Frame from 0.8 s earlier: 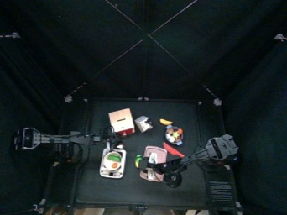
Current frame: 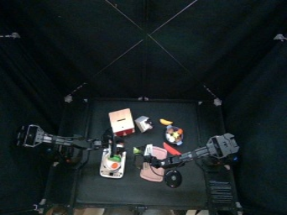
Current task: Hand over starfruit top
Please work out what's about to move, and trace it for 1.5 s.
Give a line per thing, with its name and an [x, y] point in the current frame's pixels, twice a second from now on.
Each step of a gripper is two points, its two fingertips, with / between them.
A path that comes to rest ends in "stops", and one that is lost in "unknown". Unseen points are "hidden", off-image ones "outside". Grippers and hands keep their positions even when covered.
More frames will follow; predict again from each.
robot's left gripper: [127, 142]/[127, 151] [130, 144]/[131, 153] [134, 144]/[135, 153] [135, 145]/[136, 153]

